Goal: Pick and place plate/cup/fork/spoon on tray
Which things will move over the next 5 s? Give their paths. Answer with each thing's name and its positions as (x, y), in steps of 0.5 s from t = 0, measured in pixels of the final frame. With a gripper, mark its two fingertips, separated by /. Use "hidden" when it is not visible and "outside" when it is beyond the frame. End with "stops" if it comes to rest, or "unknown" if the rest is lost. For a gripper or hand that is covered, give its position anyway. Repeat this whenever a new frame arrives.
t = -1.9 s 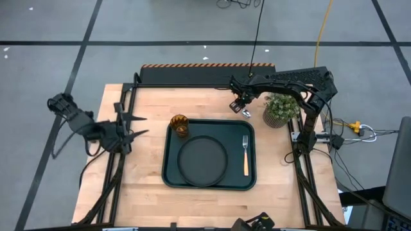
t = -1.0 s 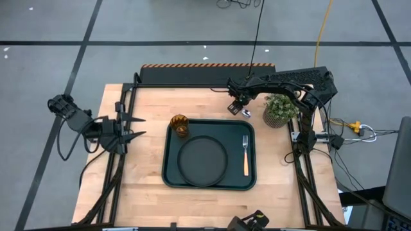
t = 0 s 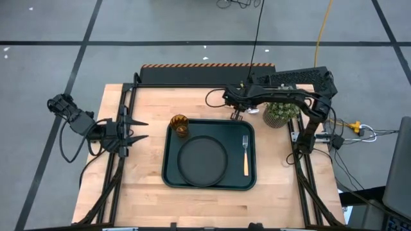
spoon with orange handle: (241, 108) (241, 108) (241, 108) (241, 108) (244, 107) (244, 109) (239, 123) (240, 138) (240, 152) (238, 156) (236, 157)
robot's left gripper: (150, 125)/(150, 136) (150, 125)/(150, 136) (150, 125)/(150, 136) (150, 125)/(150, 136) (150, 125)/(150, 136) (150, 125)/(150, 136) (150, 125)/(150, 135) (153, 127)/(153, 138) (164, 136)/(164, 147) (167, 141)/(167, 152) (167, 141)/(167, 152)
robot's right gripper: (238, 104)/(238, 104) (237, 104)/(239, 100) (241, 113)/(243, 108) (240, 112)/(241, 107) (241, 110)/(241, 109) (241, 105)/(241, 105) (237, 120)/(237, 119) (240, 132)/(239, 132) (240, 150)/(239, 150) (237, 152)/(236, 152) (232, 156)/(232, 156)

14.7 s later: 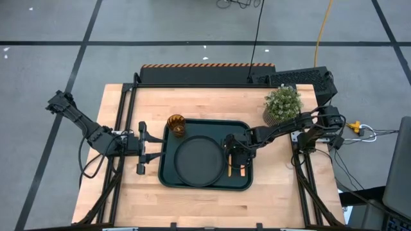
robot's right gripper: (229, 152)/(229, 152) (233, 152)/(231, 152) (233, 152)/(229, 152) (232, 151)/(229, 151) (232, 150)/(229, 150) (231, 150)/(228, 149) (227, 154)/(226, 151) (233, 157)/(233, 153) (250, 186)/(249, 182) (242, 196)/(241, 192) (236, 199)/(235, 196)

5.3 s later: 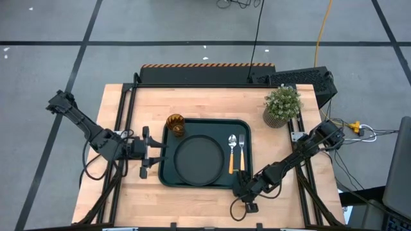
robot's left gripper: (170, 147)/(170, 157) (169, 148)/(169, 159) (164, 145)/(163, 156) (154, 123)/(157, 131) (161, 132)/(163, 141) (164, 128)/(165, 137) (164, 126)/(165, 131) (165, 131)/(165, 131) stops
robot's right gripper: (236, 199)/(235, 195) (238, 199)/(237, 195) (247, 176)/(246, 172) (255, 153)/(255, 149) (253, 151)/(252, 147) (253, 150)/(252, 146) (252, 149)/(252, 145) (252, 147)/(251, 143) (253, 145)/(253, 144) (257, 146)/(257, 146) (258, 144)/(258, 144)

